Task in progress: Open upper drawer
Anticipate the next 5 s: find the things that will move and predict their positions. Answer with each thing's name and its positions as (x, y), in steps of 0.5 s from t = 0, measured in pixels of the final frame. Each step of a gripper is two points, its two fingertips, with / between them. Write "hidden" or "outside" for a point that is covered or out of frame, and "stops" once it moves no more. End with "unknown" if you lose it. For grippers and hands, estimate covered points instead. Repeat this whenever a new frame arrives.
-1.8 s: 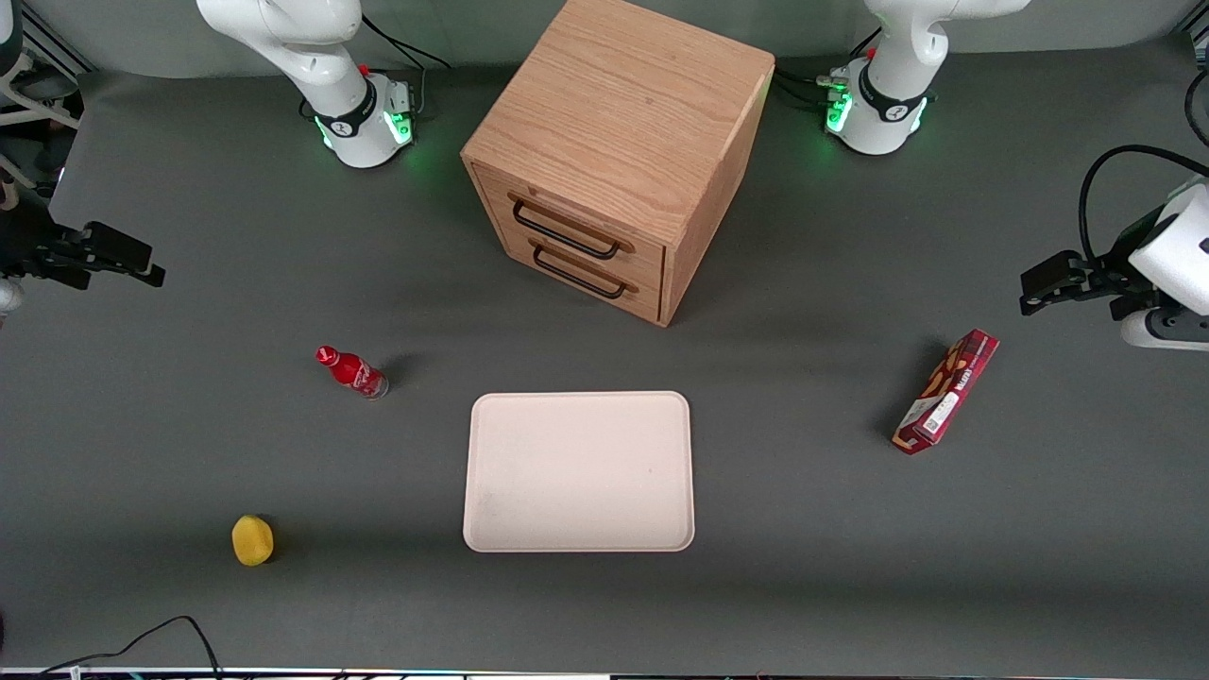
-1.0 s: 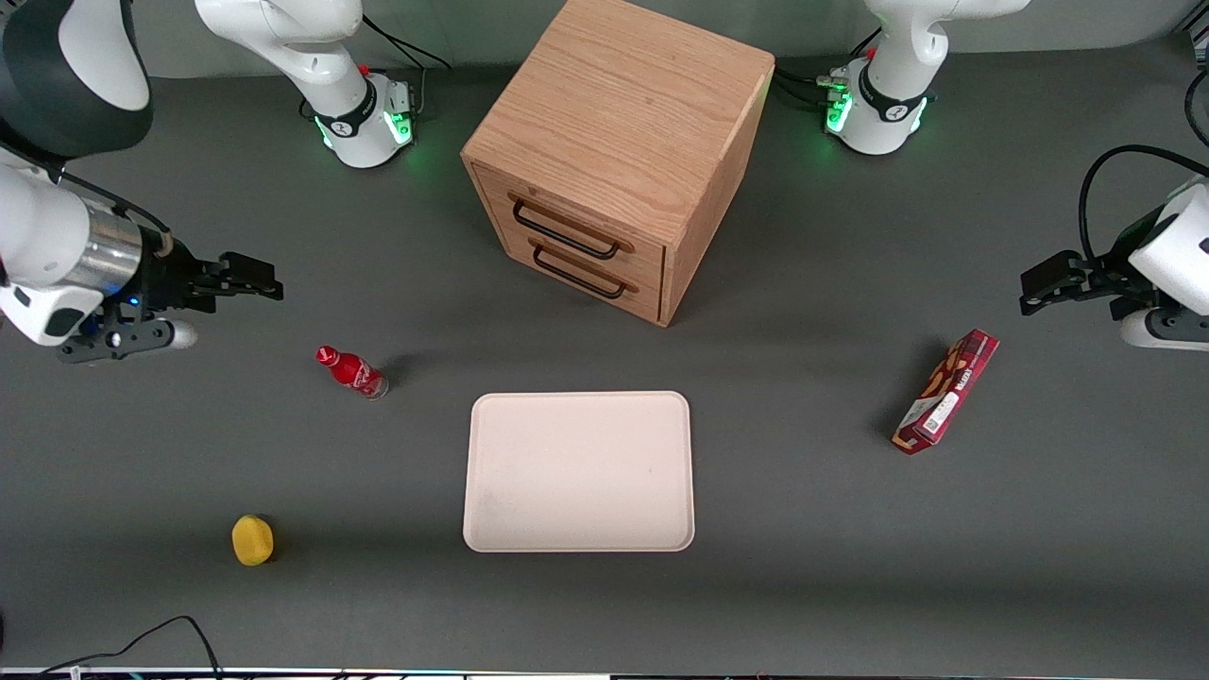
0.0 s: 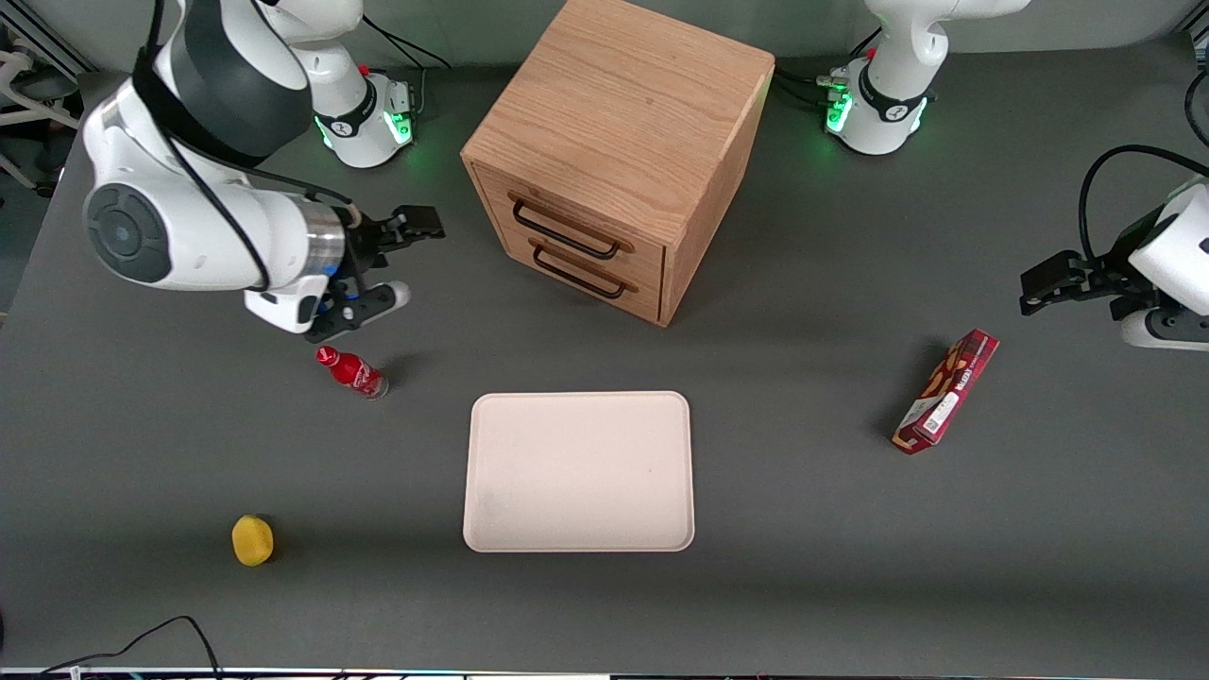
gripper: (388, 258)/(441, 231) (462, 274)/(510, 239) (494, 286)/(533, 235) (525, 287)/(558, 233) (530, 296)/(561, 244) (527, 288)/(557, 237) (526, 282)/(555, 231) (532, 275)/(560, 224) (539, 278)/(568, 227) (541, 282)/(569, 233) (541, 286)/(570, 238)

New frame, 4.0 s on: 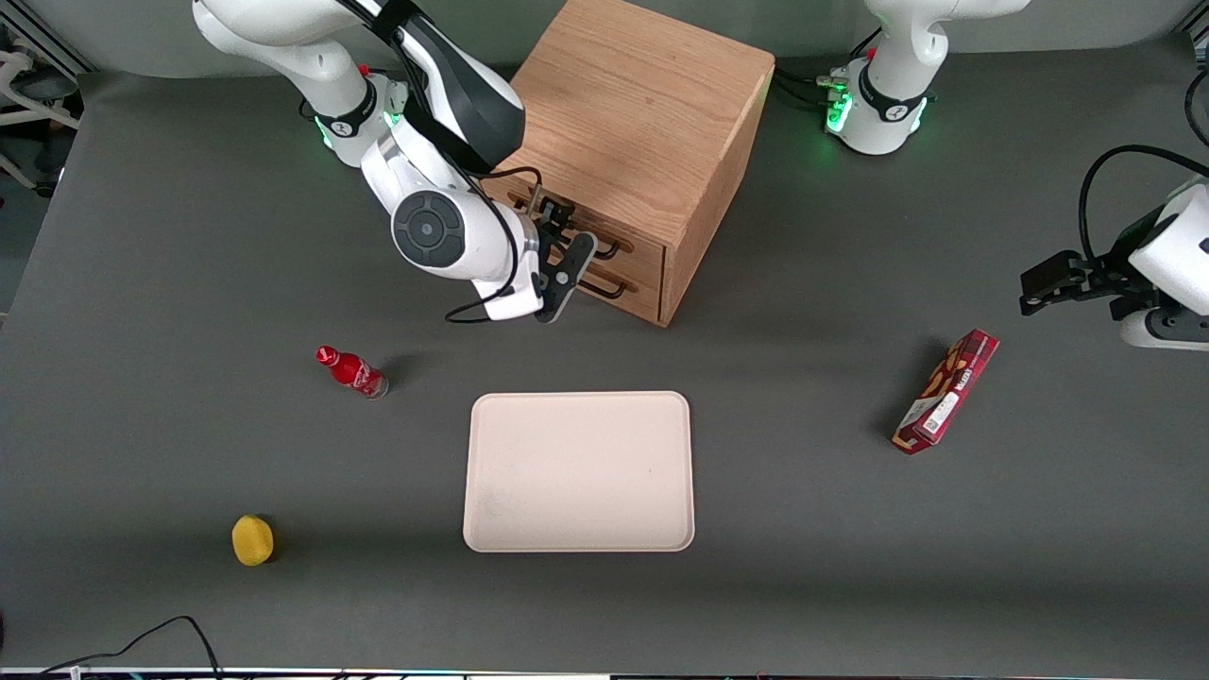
wooden upper drawer with black handle: (606, 157) (606, 157) (606, 157) (605, 160) (599, 171) (592, 185) (582, 201) (574, 217) (565, 233) (555, 251) (545, 270)
gripper: (539, 278)/(568, 227) (541, 282)/(569, 233) (541, 286)/(570, 238) (541, 287)/(570, 239) (530, 304)/(559, 255) (520, 314)/(549, 264) (500, 333)/(531, 283) (508, 355)/(539, 305) (503, 375)/(535, 325) (478, 398)/(512, 349) (466, 415)/(500, 366)

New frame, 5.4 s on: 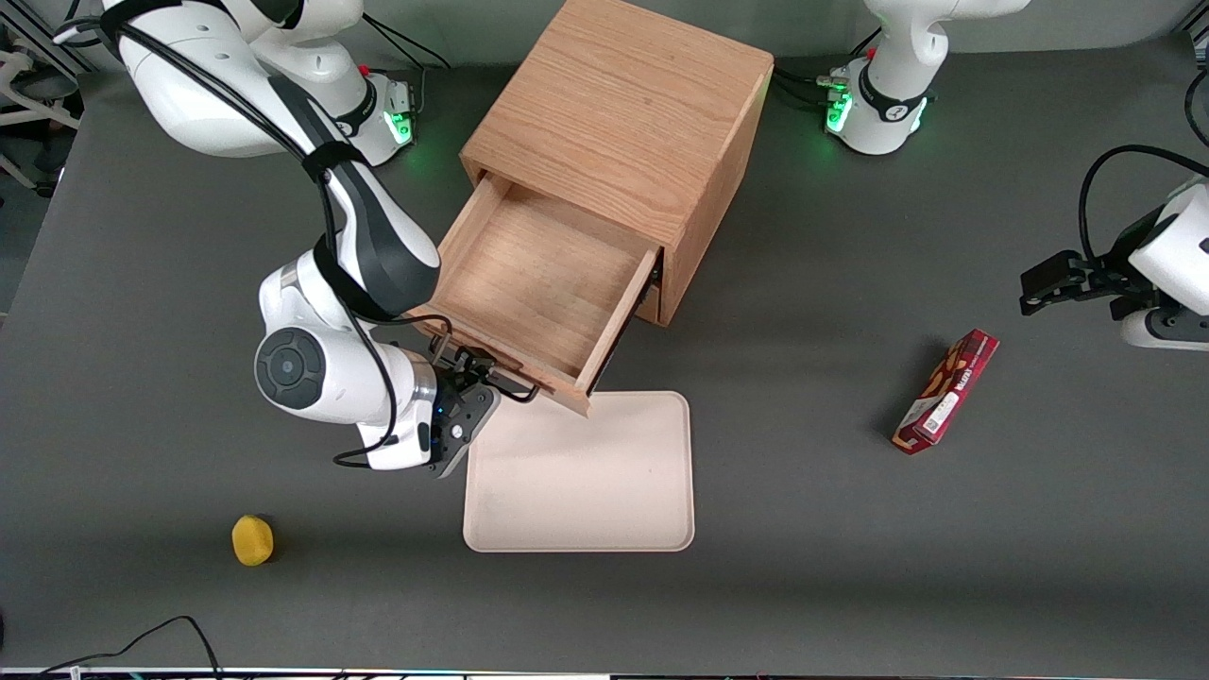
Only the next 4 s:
gripper: (456, 429)/(492, 380) (437, 442)/(472, 392) (437, 447)/(474, 396) (442, 440)/(480, 388) (376, 412)/(422, 354) (231, 346)/(295, 297) (127, 275)/(198, 249) (105, 262)/(175, 260) unknown

